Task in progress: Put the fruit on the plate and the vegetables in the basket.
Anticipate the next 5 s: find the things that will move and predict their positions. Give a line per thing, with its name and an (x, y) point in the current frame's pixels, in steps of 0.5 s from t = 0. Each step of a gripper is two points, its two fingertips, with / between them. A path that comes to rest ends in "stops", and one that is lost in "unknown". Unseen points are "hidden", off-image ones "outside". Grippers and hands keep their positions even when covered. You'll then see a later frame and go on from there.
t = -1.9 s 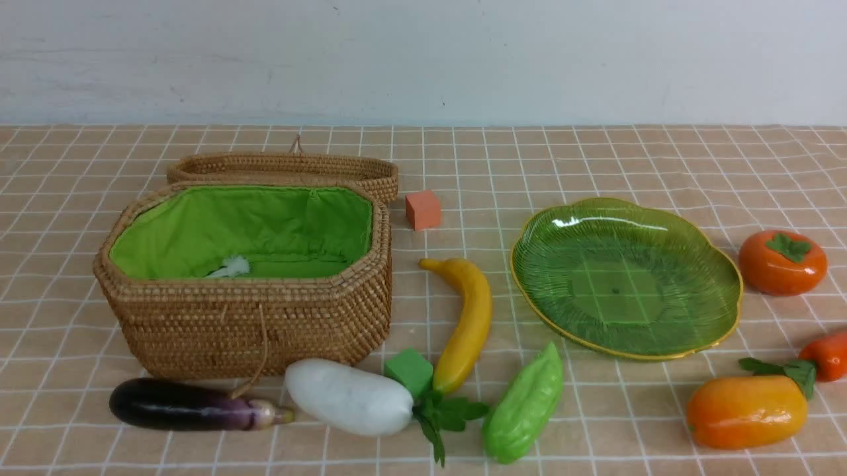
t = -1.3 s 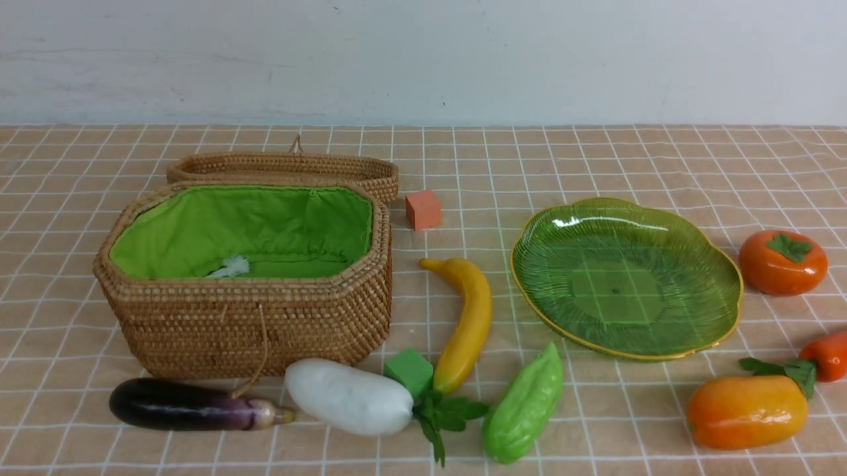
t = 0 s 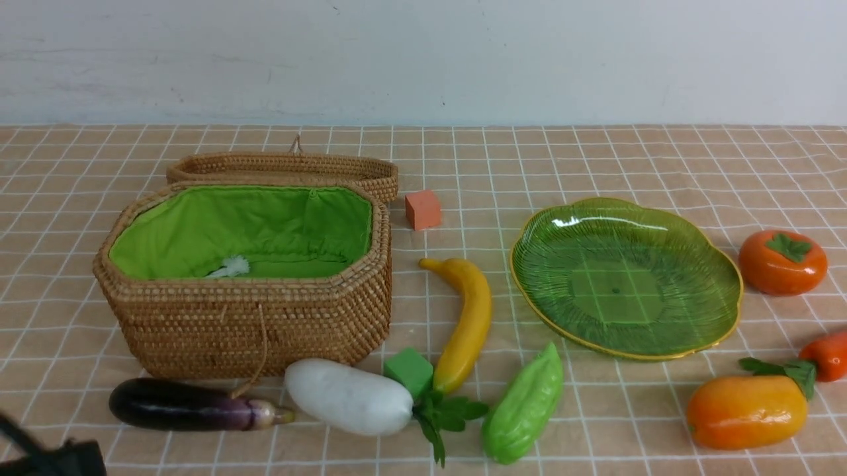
purple eggplant: (197, 406) (197, 406) (197, 406) (197, 406) (199, 405) (199, 401) (169, 431) (150, 420) (201, 141) (267, 272) hidden
robot's left gripper: (84, 456)/(84, 456) (156, 462)/(156, 462) outside (194, 388)/(198, 444) (205, 364)/(199, 423) (214, 377)/(211, 431) (208, 417)/(207, 474) (179, 437)/(177, 474) (240, 123)/(258, 157) (247, 190)/(284, 248) (407, 400)/(409, 437)

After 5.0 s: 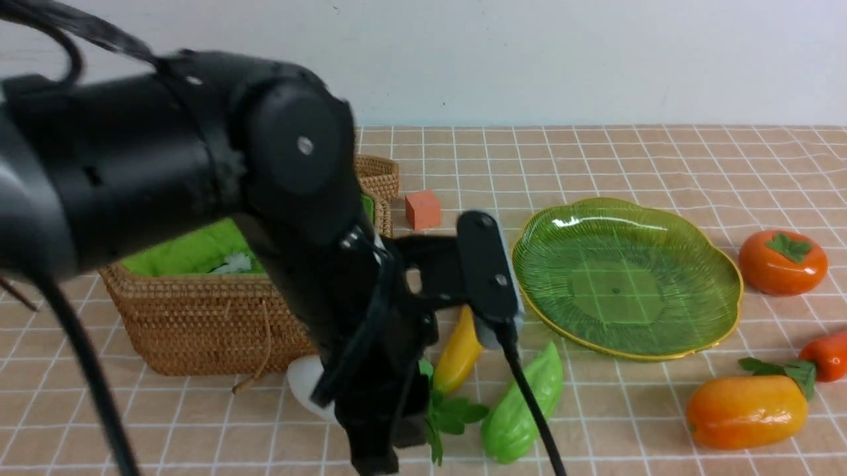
white radish with leaves: (372, 401) (368, 398) (349, 414) (341, 404) (328, 398) (301, 364) (277, 191) (288, 248) (294, 279) hidden hidden
yellow banana: (466, 323) (466, 323) (466, 323) (466, 323) (466, 323) (466, 323) (466, 323) (466, 323) (466, 323) (465, 323) (505, 280)
robot's left gripper: (407, 400)/(409, 437) (398, 385)/(386, 451) (399, 395)/(388, 460) (370, 370)/(360, 439) (360, 396)/(350, 451) (343, 385)/(346, 440) (309, 143)/(322, 200) (276, 176)/(305, 240) (453, 292)/(463, 297) (456, 312)/(497, 338) (460, 319)/(488, 334)

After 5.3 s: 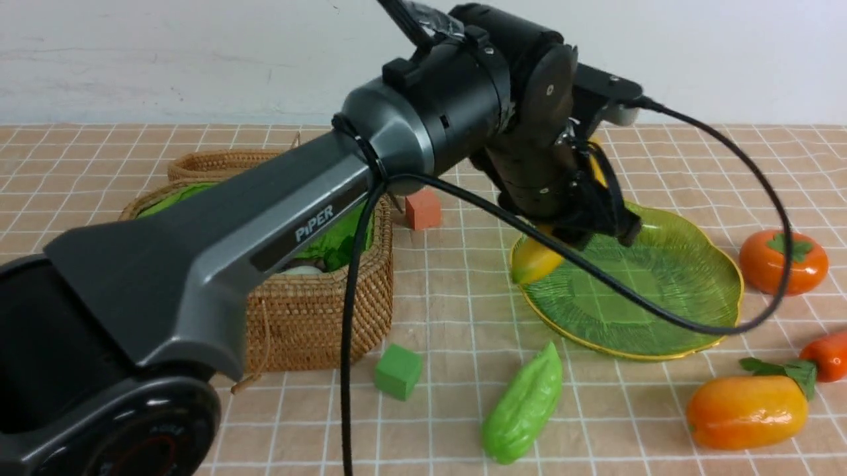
yellow banana: (566, 216) (624, 254) (638, 278) stops
green bitter gourd: (524, 406) (524, 406) (524, 406) (524, 406) (502, 368) (400, 301) (303, 245) stops
robot's left gripper: (554, 226)/(584, 243) (600, 266)/(642, 295) (547, 254)/(576, 267) (510, 366)/(563, 411) (480, 398)/(517, 434) (297, 161)/(331, 200) (254, 199)/(292, 241) (374, 218)/(374, 218) outside (95, 448)/(95, 448) (90, 440)/(90, 440)
robot's right gripper: outside outside outside outside outside outside outside (831, 362)/outside (796, 401)/(817, 350) (748, 432)/(742, 368) (729, 447)/(724, 388)

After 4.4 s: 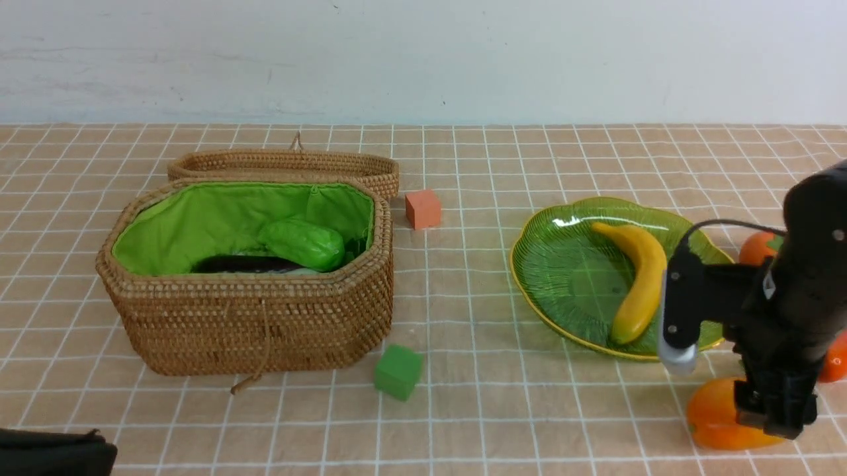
orange-yellow mango: (746, 411) (742, 420) (738, 428) (728, 336) (700, 282) (687, 284) stops
orange carrot with leaves: (828, 357) (828, 357) (828, 357) (828, 357) (828, 357) (830, 361) (833, 357) (834, 312) (318, 99) (257, 252) (254, 259)
robot's left gripper: (100, 458)/(100, 458) (89, 437)/(89, 437) (91, 443)/(91, 444) (133, 381)/(133, 381) (144, 378)/(144, 378) (156, 343)/(156, 343) (158, 314)/(159, 314) (120, 310)/(120, 310) (18, 279)/(18, 279) (29, 292)/(29, 292) (174, 266)/(174, 266)
robot's right gripper: (749, 419)/(745, 353) (736, 436)/(729, 376) (717, 459)/(719, 403) (674, 285)/(735, 275) (654, 260)/(717, 274) (834, 285)/outside (806, 360)/outside (795, 304)/(841, 319) (301, 139)/(328, 108) (254, 225)/(283, 157) (719, 96)/(736, 87)

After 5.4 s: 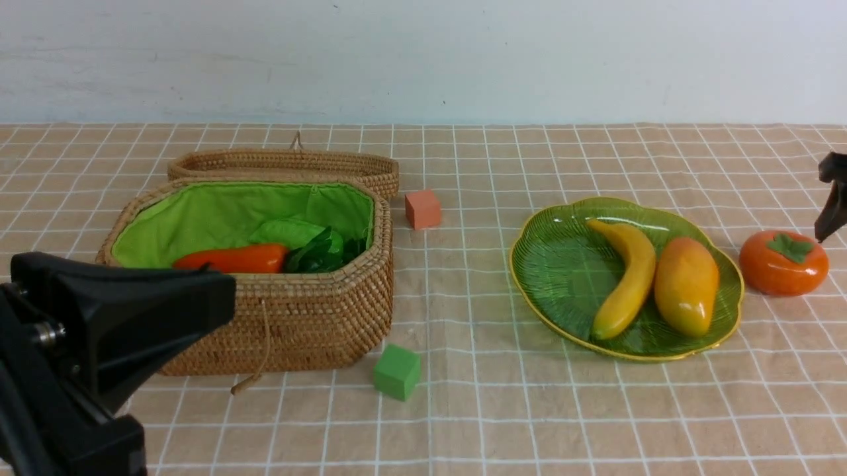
orange persimmon: (782, 262) (774, 258) (767, 242) (786, 192) (600, 247) (561, 238) (563, 246) stops
robot's left gripper: (223, 293)/(223, 293) (223, 293)/(223, 293) (223, 293)/(223, 293) (217, 283)/(217, 283) (212, 275)/(212, 275) (156, 340)/(156, 340) outside outside outside outside outside
robot's right gripper: (819, 233)/outside (776, 243)/(826, 281) (744, 240)/(784, 270) (761, 186)/(804, 208) (578, 231)/(628, 242) (746, 209)/(793, 208) outside outside outside outside outside

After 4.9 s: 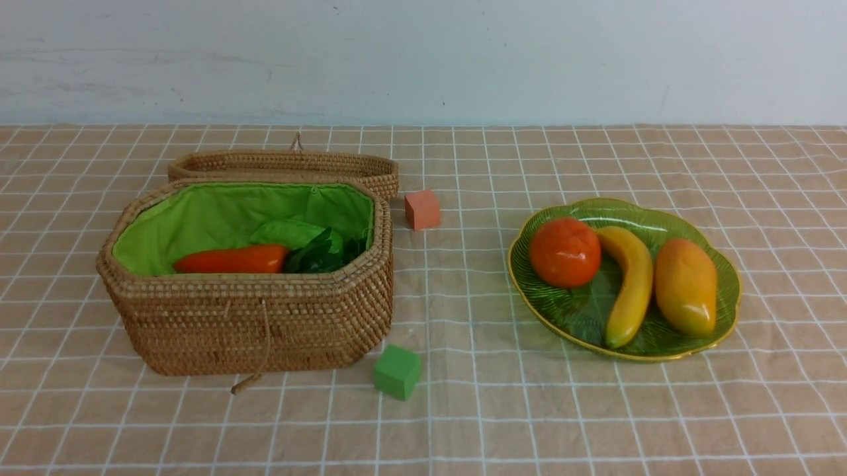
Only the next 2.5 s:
robot's left gripper: outside outside (99, 460)/(99, 460) outside outside outside

